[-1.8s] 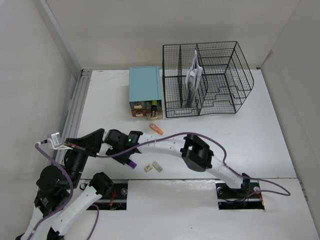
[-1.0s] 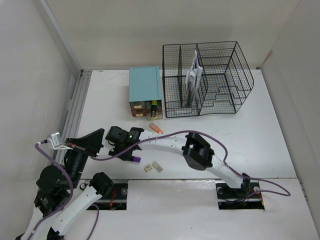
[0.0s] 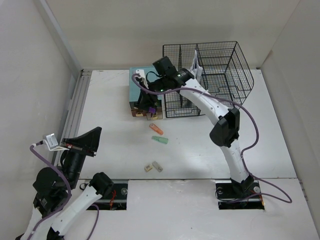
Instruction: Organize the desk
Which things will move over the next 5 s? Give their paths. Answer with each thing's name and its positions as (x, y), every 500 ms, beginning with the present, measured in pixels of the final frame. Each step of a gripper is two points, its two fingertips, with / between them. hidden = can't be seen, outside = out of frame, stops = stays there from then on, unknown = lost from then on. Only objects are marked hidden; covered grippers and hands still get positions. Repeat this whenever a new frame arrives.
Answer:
purple-capped black highlighter: (147, 108) (151, 105) (154, 104) (156, 107) (156, 107) hidden hidden hidden hidden hidden hidden
smoky drawer with gold knob: (154, 110) (154, 110) (154, 110) (154, 110) (154, 110) (154, 110) (154, 110) hidden hidden (154, 104) (154, 104)
robot's left gripper: (99, 127)/(100, 127) (99, 126)/(100, 126) (99, 126)/(100, 126) (99, 126)/(99, 126) (99, 126)/(99, 126) (99, 126)/(99, 126) (99, 126)/(99, 126) (99, 126)/(100, 126) (111, 128)/(115, 126) (135, 123)/(137, 120) (138, 119)/(141, 114)
robot's right gripper: (138, 108)/(137, 105) (142, 101)/(141, 98) (146, 103)/(144, 100) (150, 107)/(149, 104) (152, 110)/(149, 105) (146, 110)/(146, 110) (149, 126)/(149, 126) (149, 112)/(149, 112) (153, 106)/(153, 106) (165, 78)/(165, 78) (169, 83)/(169, 83)

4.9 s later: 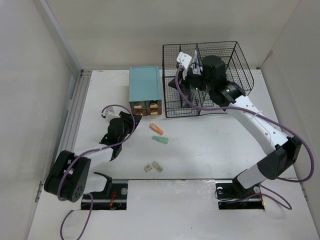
clear drawer with gold knob: (139, 112) (139, 112) (139, 112) (139, 113) (139, 115) (139, 118) stops
robot's left gripper: (138, 119)/(140, 115) (139, 119)/(143, 113) (137, 116)/(140, 110) (139, 114)/(140, 112) (139, 120)/(140, 118) (138, 127)/(141, 123) (135, 121)/(136, 121) (97, 119)/(103, 115) (90, 129)/(99, 124) stops
robot's right gripper: (168, 84)/(168, 84) (169, 84)/(169, 84) (169, 87)/(169, 87) (169, 87)/(169, 87) (168, 89)/(168, 89) (167, 90)/(168, 90) (160, 106)/(160, 105) (157, 161)/(150, 152) (151, 166)/(146, 159) (149, 173)/(145, 166) (148, 169)/(146, 167)

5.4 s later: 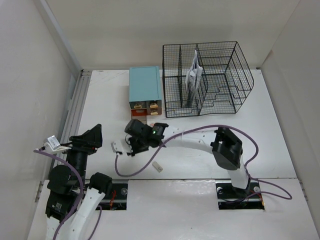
long grey eraser: (158, 166) (158, 166) (158, 166) (158, 166) (158, 166) (158, 166) hidden hidden (157, 165) (154, 161) hidden
robot's right gripper: (137, 149)/(136, 146) (136, 117)/(137, 114) (139, 118)/(140, 111) (143, 135)/(151, 121) (149, 162)/(152, 155) (155, 168)/(160, 160) (155, 170)/(159, 162) (156, 170)/(159, 165) (154, 165)/(156, 162) (147, 155)/(148, 153) (137, 114)/(138, 112)

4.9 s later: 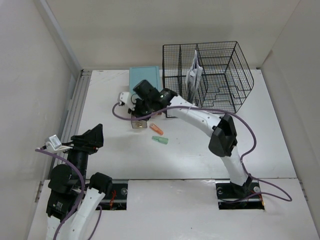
clear drawer with gold knob: (139, 120) (139, 120) (139, 120) (139, 120) (139, 120) (139, 116) (139, 112) stops
robot's left gripper: (90, 129)/(100, 124) (90, 129)/(100, 124) (90, 129)/(100, 124) (111, 126)/(112, 126) (138, 133)/(139, 132) (141, 121)/(141, 120) (140, 112)/(141, 110) (144, 124)/(148, 118) (150, 119)/(153, 114) (151, 118)/(153, 112) (153, 118)/(154, 113)
robot's right gripper: (138, 119)/(139, 117) (136, 122)/(136, 120) (139, 117)/(139, 114) (140, 113)/(140, 113) (157, 80)/(157, 80) (165, 84)/(165, 84) (167, 84)/(167, 84) (166, 88)/(169, 81) (166, 88)/(168, 83) stops

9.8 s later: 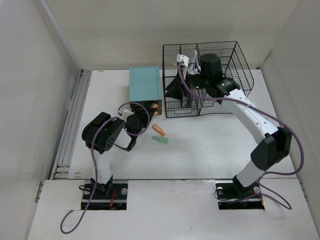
green mini cutter: (160, 140) (160, 140) (160, 140) (160, 140) (160, 140) (159, 142) (157, 145) stops
robot's left gripper: (152, 113)/(154, 110) (153, 118)/(154, 116) (152, 124)/(154, 119) (150, 126)/(154, 120) (140, 108)/(141, 108) (118, 125)/(123, 122) (118, 131)/(123, 127) stops
robot's right gripper: (164, 95)/(165, 89) (164, 95)/(165, 89) (164, 95)/(165, 90) (164, 95)/(165, 90) (165, 104)/(165, 104) (166, 127)/(167, 123) (159, 137)/(164, 129) (160, 135)/(165, 127) (164, 138)/(169, 130) (164, 140)/(169, 133) (164, 138)/(167, 133)

